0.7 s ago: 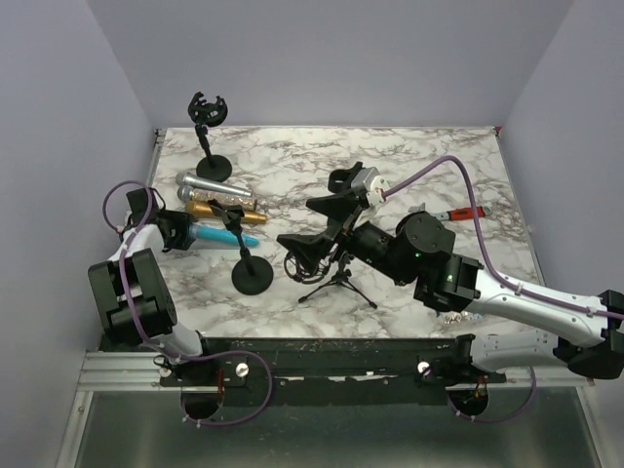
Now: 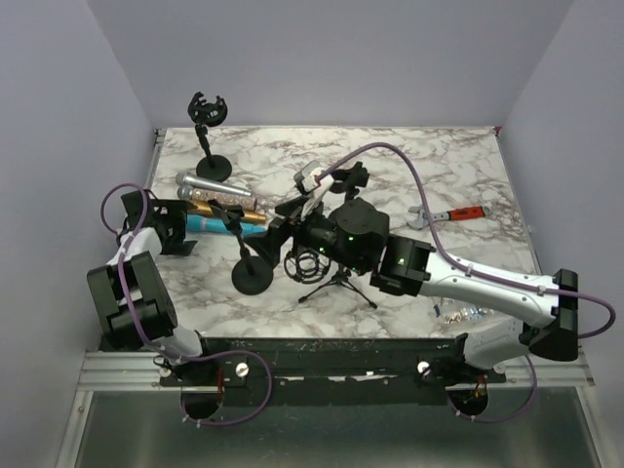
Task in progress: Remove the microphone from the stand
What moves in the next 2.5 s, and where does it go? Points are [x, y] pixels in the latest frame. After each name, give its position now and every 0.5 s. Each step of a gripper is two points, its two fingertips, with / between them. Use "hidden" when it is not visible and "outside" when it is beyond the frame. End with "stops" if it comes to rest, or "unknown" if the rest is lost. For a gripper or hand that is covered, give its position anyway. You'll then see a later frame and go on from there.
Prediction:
robot's left gripper: [195, 238]/[194, 206] [185, 216]/[187, 184] [184, 212]/[186, 181] [183, 209]/[185, 178] [191, 198]/[204, 172] [192, 170]/[223, 164]
robot's right gripper: [245, 237]/[274, 209] [217, 213]/[248, 195] [218, 208]/[230, 201] [232, 230]/[240, 225] [222, 229]/[252, 208] [319, 201]/[359, 187]

